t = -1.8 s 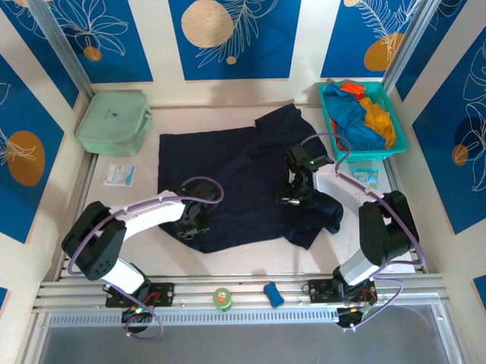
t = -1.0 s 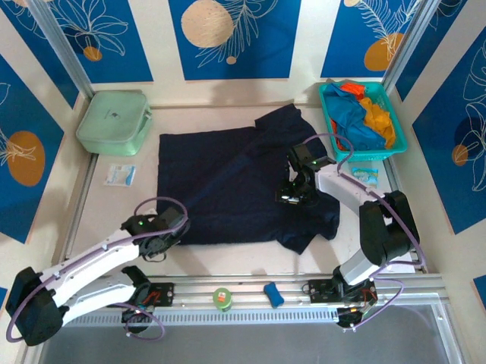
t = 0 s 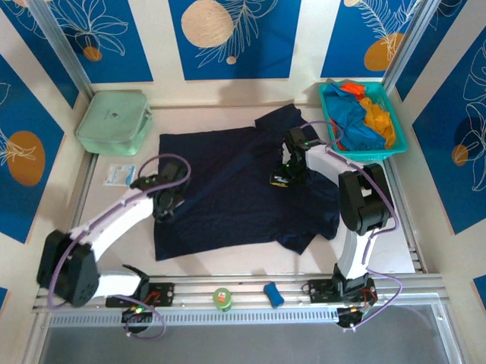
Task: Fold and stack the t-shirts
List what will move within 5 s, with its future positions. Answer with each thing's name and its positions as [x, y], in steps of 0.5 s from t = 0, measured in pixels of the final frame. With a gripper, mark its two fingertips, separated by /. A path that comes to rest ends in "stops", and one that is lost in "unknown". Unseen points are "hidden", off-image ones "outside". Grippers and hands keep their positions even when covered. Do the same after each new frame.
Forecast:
navy t-shirt: [248, 184] [248, 184] [238, 182] [237, 182] stops
robot's left gripper: [161, 206]/[170, 201] [186, 170]/[191, 168] [179, 151]/[183, 150] [174, 150]/[189, 146] [171, 133]/[191, 126] [169, 155]/[190, 148] [169, 156]/[190, 150] [170, 164]/[190, 158] [173, 166]/[193, 160] stops
robot's right gripper: [275, 183]/[279, 184] [281, 189]/[281, 189] [265, 194]/[265, 194] [267, 182]/[275, 184] [279, 245]/[292, 243] [282, 247]/[284, 247] [269, 219]/[270, 219] [250, 192]/[260, 189] [264, 232]/[270, 230] [255, 240]/[262, 238] [269, 243]/[269, 243]

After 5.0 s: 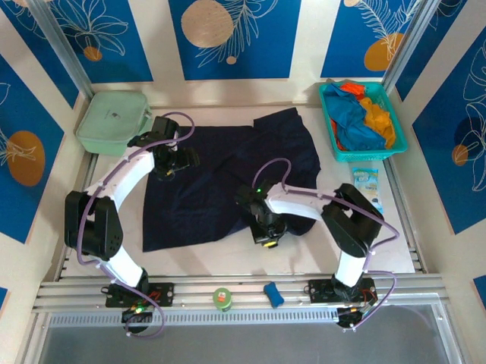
navy t-shirt: [234, 180] [237, 187] [238, 188] [240, 188] [243, 188] [245, 187] [245, 185] [245, 185] [245, 186] [244, 189] [244, 191]
robot's left gripper: [173, 169]/[193, 163] [173, 172]/[193, 166] [174, 171]/[193, 166] [170, 182]/[188, 177] [166, 196]/[184, 191] [167, 197]/[185, 193] [167, 190]/[185, 186] [168, 148]/[189, 143] [179, 158]/[197, 155] [174, 171]/[192, 168] [172, 159]/[192, 155]
robot's right gripper: [270, 243]/[270, 243] [281, 273]/[281, 273] [281, 280]/[292, 274] [288, 214]/[293, 215] [309, 203]/[309, 203] [320, 197]/[320, 197] [319, 190]/[320, 190] [301, 126]/[308, 126] [302, 145]/[303, 145] [308, 162]/[311, 162] [290, 124]/[304, 123]

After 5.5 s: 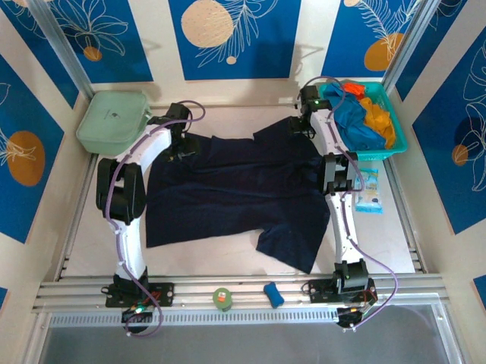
robot's left gripper: [173, 158]/[192, 154] [172, 162]/[192, 158] [171, 170]/[190, 166] [171, 177]/[190, 173] stops
robot's right gripper: [294, 133]/[307, 131] [295, 133]/[295, 133] [279, 134]/[279, 134] [254, 187]/[265, 185] [277, 131]/[287, 132] [286, 161]/[290, 161] [289, 190]/[294, 191] [279, 166]/[288, 168] [273, 169]/[283, 173] [274, 170]/[283, 174] [276, 166]/[281, 168]

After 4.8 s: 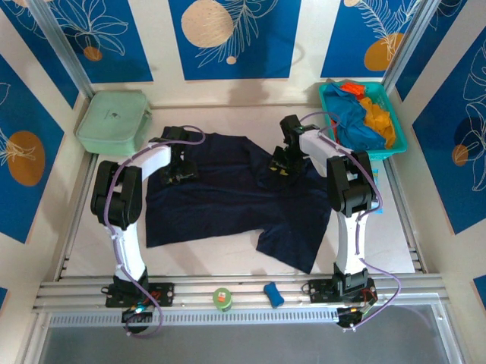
navy t-shirt: [241, 195] [241, 194] [242, 191] [243, 189] [244, 186] [244, 186] [244, 183] [243, 180] [243, 179] stops
robot's left gripper: [172, 180]/[191, 177] [172, 180]/[191, 177] [172, 181]/[191, 178] [171, 181]/[191, 177] [169, 175]/[194, 171] [170, 152]/[194, 148] [176, 149]/[196, 146] [173, 147]/[195, 143] [174, 151]/[184, 149] [178, 211]/[178, 211] [174, 206]/[174, 206]
robot's right gripper: [276, 169]/[282, 172] [277, 165]/[279, 166] [278, 155]/[278, 155] [294, 80]/[309, 77] [288, 115]/[299, 113] [304, 155]/[311, 157] [298, 143]/[305, 145] [296, 142]/[307, 145] [309, 166]/[311, 166] [302, 188]/[302, 188] [303, 192]/[303, 192]

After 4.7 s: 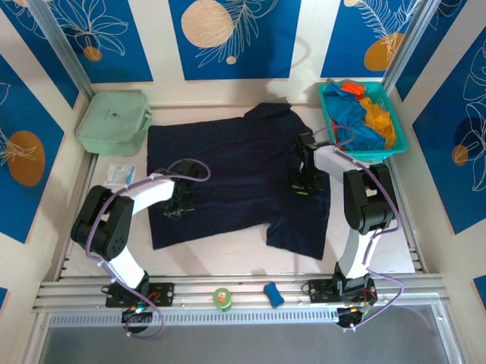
navy t-shirt: [243, 179] [241, 173] [241, 168] [241, 167] [241, 167] [241, 167] [242, 172] [244, 180] [245, 187] stops
robot's left gripper: [177, 211]/[178, 211] [172, 200]/[172, 200] [169, 177]/[169, 177] [168, 158]/[168, 158] [173, 147]/[173, 147] [176, 150]/[176, 150] [178, 160]/[178, 160] [178, 172]/[179, 172] [180, 174]/[180, 174] [182, 178]/[182, 178] [173, 160]/[182, 160]
robot's right gripper: [302, 192]/[302, 192] [302, 185]/[302, 185] [301, 168]/[301, 168] [296, 150]/[297, 150] [291, 132]/[291, 132] [293, 137]/[293, 137] [298, 151]/[299, 151] [304, 168]/[304, 168] [307, 173]/[307, 173] [311, 178]/[311, 178] [312, 177]/[313, 177]

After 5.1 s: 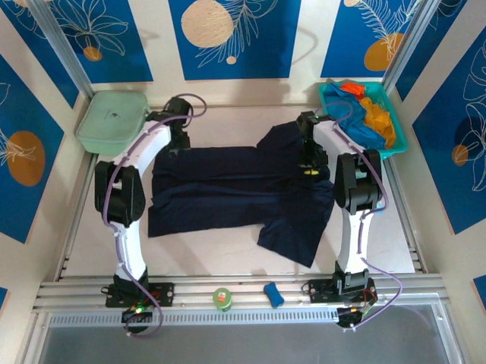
robot's left gripper: [169, 149]/[178, 148] [155, 155]/[160, 153] [154, 151]/[163, 149] [154, 150]/[163, 149] [160, 149]/[160, 149] [170, 144]/[170, 144] [170, 148]/[170, 148] [165, 144]/[166, 144] [164, 148]/[164, 148] stops
robot's right gripper: [311, 173]/[313, 173] [305, 168]/[308, 169] [299, 172]/[303, 173] [297, 175]/[300, 175] [291, 167]/[296, 167] [293, 138]/[306, 138] [305, 143]/[305, 143] [297, 153]/[297, 153] [281, 178]/[286, 178] [289, 151]/[301, 153] [299, 156]/[310, 158]

